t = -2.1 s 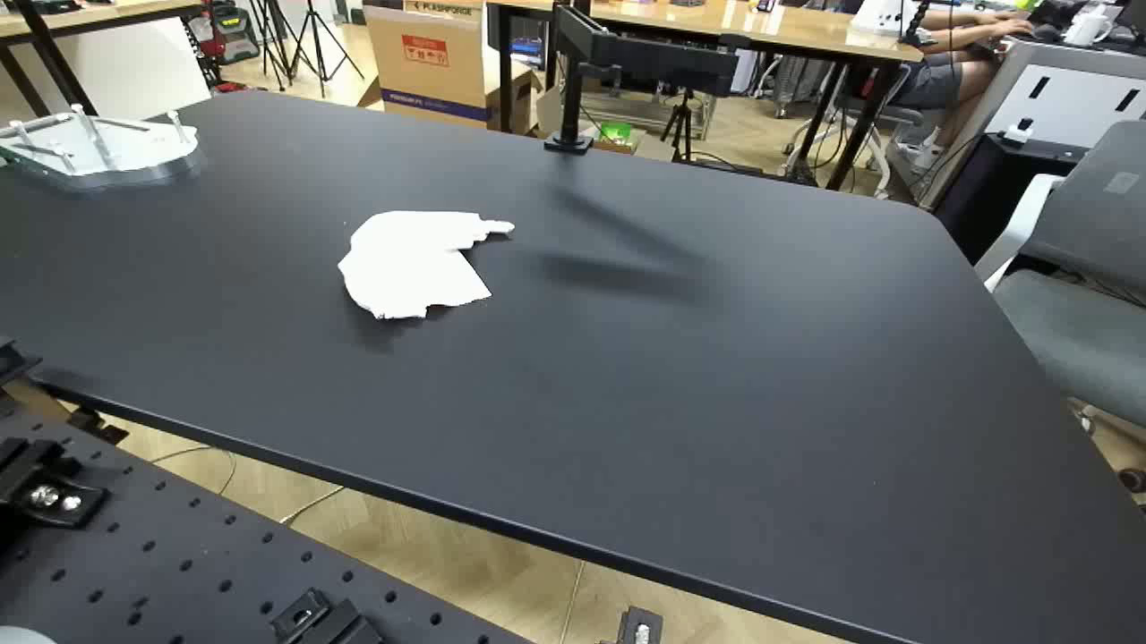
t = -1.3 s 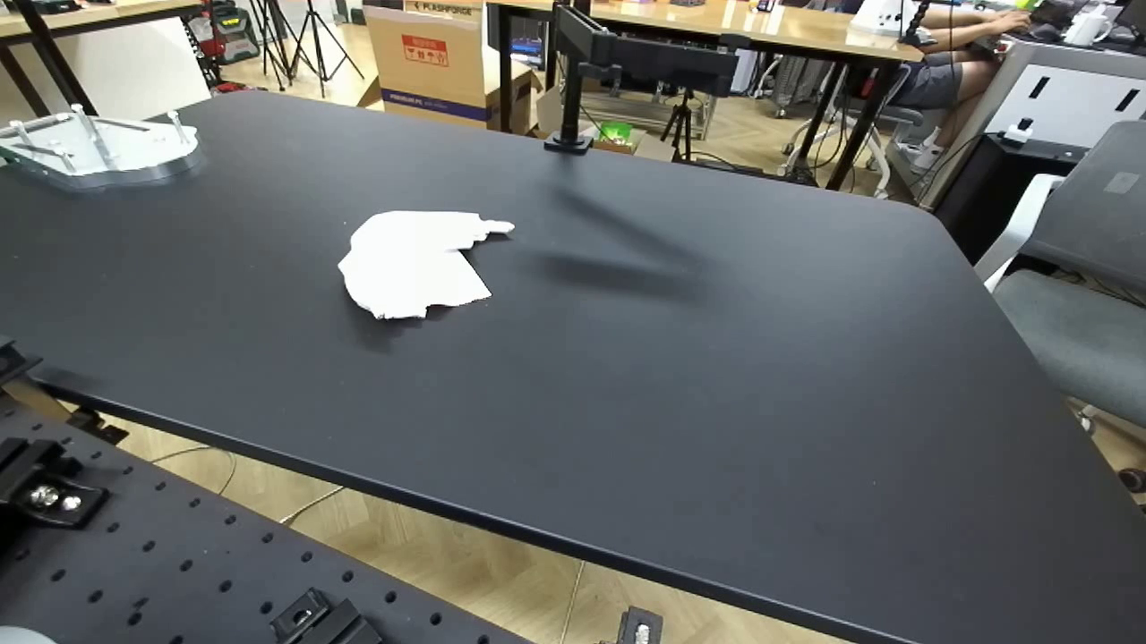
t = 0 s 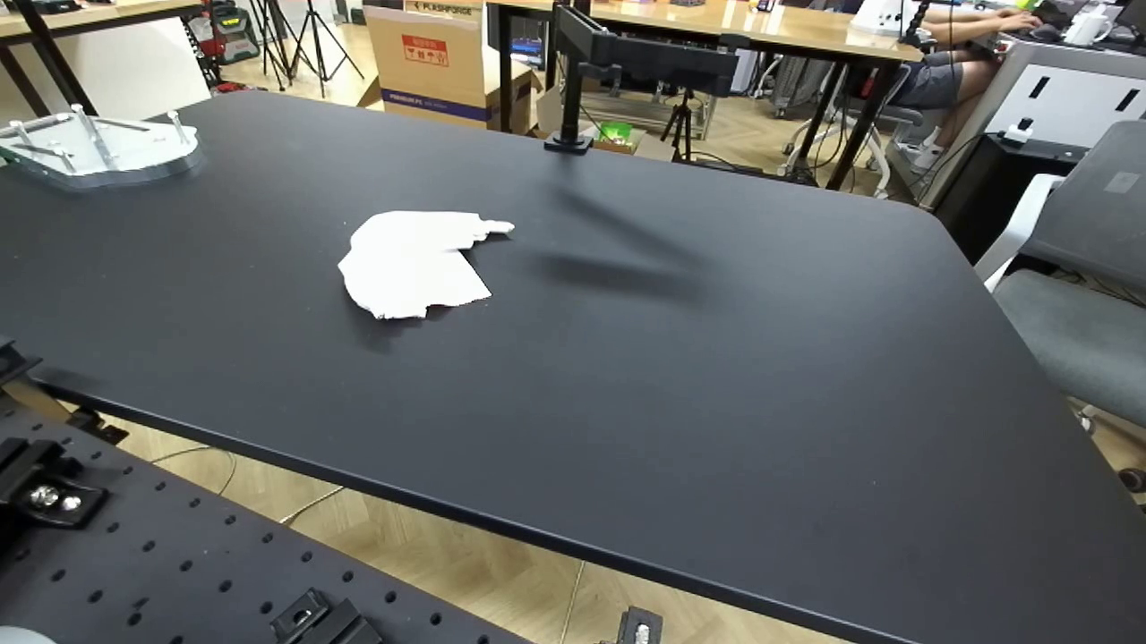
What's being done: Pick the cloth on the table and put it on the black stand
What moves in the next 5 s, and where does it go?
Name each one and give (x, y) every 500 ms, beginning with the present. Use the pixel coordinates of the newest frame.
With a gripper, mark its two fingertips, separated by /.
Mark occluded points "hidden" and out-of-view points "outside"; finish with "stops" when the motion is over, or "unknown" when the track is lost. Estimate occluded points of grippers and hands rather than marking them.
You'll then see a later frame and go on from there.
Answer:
white cloth: (414, 261) (414, 261) (414, 261) (414, 261) (414, 261) (410, 263) (406, 264) (408, 245) (418, 186) (448, 99) (478, 70)
black two-finger gripper: outside outside (299, 177)/(390, 190) (318, 203)/(405, 211) (336, 229)/(419, 233) (339, 252)/(403, 253) (342, 263)/(376, 263) (376, 228)/(383, 228) (399, 168)/(406, 168) outside outside

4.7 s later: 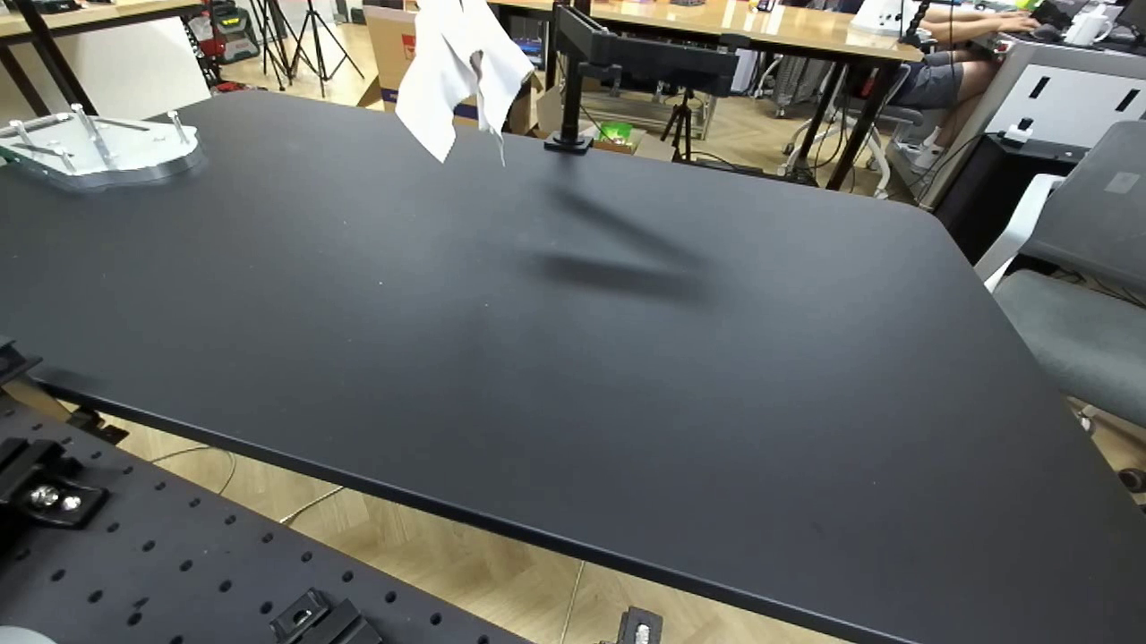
white cloth: (458, 70) (488, 70) (545, 45) (585, 12) (599, 17) (604, 34) (607, 52) (610, 70) (607, 125) (603, 190) (600, 229)

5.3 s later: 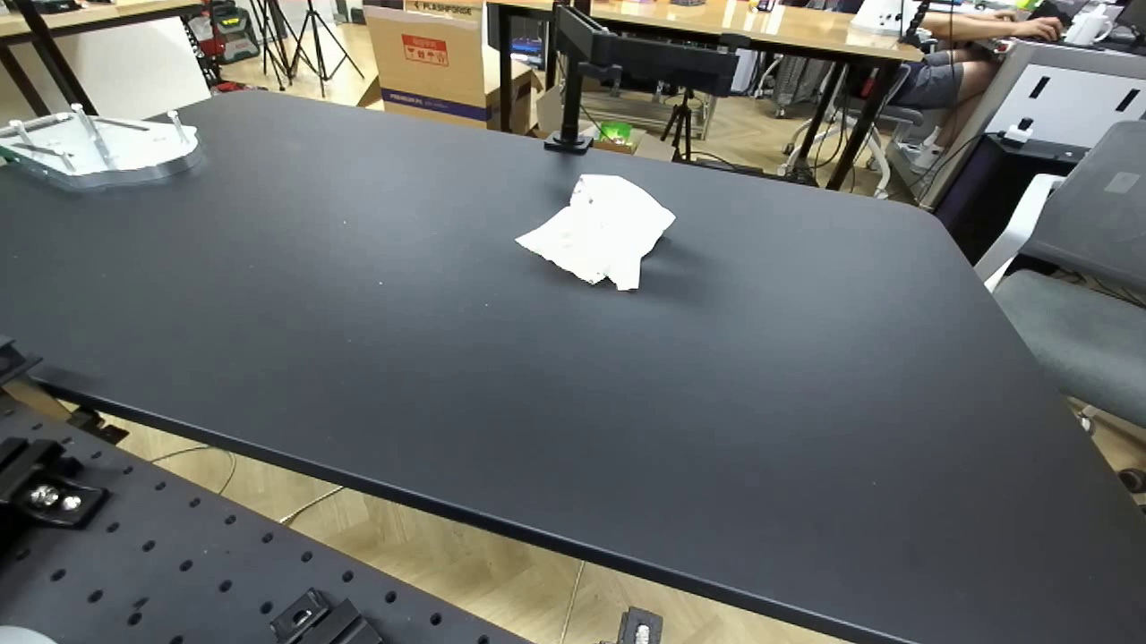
black two-finger gripper: outside outside (669, 23)/(762, 44) (664, 56)/(750, 79) (655, 130)/(727, 155) (649, 170)/(712, 198) (642, 171)/(699, 203) (635, 173)/(686, 208) (639, 174)/(687, 212) (659, 176)/(705, 216) (655, 190)/(699, 230)

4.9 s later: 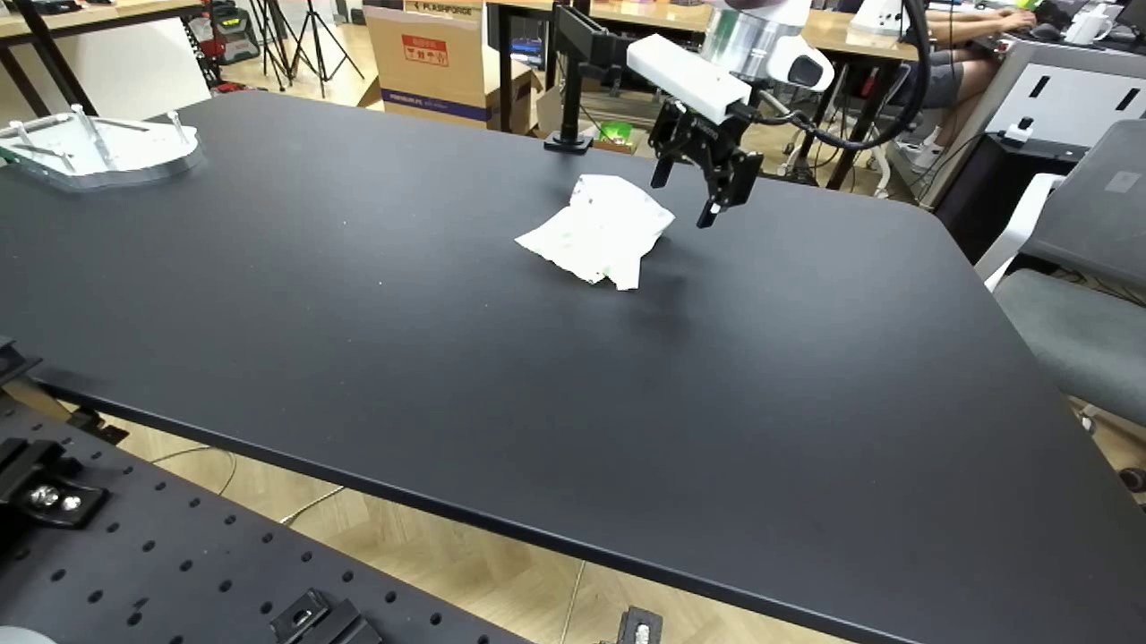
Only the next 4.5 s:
white cloth: (600, 229) (600, 231) (607, 232) (644, 213) (678, 152) (644, 113) (611, 74) (582, 43) (572, 46) (569, 46)
black two-finger gripper: (657, 186)/(704, 227) (642, 215)/(672, 251) (658, 225)/(665, 233) (687, 174)/(692, 177) (705, 97)/(711, 98) outside outside outside outside outside

